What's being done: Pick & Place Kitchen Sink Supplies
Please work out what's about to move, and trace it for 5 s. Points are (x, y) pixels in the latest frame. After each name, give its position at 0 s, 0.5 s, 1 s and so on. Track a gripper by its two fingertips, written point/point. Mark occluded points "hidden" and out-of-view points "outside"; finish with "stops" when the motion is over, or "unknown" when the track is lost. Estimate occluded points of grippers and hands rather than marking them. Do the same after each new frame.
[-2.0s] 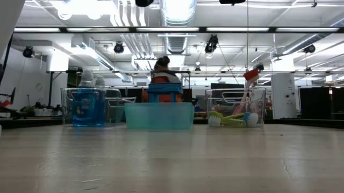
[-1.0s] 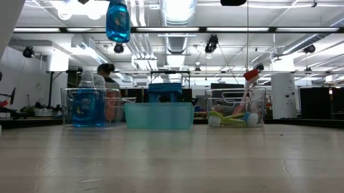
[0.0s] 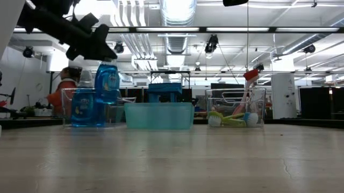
blue dish soap bottle: (107, 78) (105, 85) (102, 93) (100, 100) stops
robot's left gripper: (111, 57)/(116, 55) (107, 73)/(111, 71) (105, 79)/(109, 78) (106, 76)/(113, 73) (112, 45)/(118, 39) outside outside outside outside outside outside

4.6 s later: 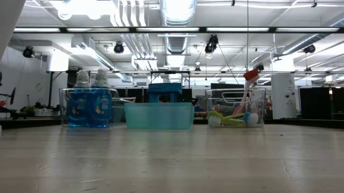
robot's right gripper: outside outside outside outside outside/(239, 5) outside outside outside outside stops

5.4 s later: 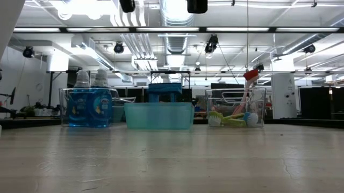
blue dish soap bottle: hidden (130, 17) (123, 39) (119, 60) (117, 79) (114, 93) (115, 98) (115, 102) stops
robot's left gripper: outside (134, 9)/(136, 1) (124, 28)/(128, 24) (124, 44)/(128, 41) (120, 61)/(125, 59) (116, 72)/(120, 71) (118, 79)/(122, 77) (117, 76)/(122, 74) (115, 36)/(118, 31) (109, 1)/(109, 0) outside

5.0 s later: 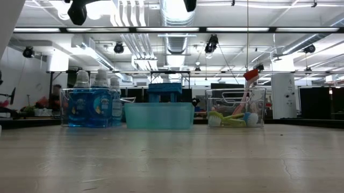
robot's left gripper: outside outside (79, 4)/(79, 4) (80, 27)/(80, 27) (77, 36)/(77, 36) (82, 40)/(82, 40) (86, 49)/(86, 49) stops
robot's right gripper: outside outside outside outside (266, 11)/(266, 11) (280, 12)/(280, 12) (283, 36)/(282, 36) stops

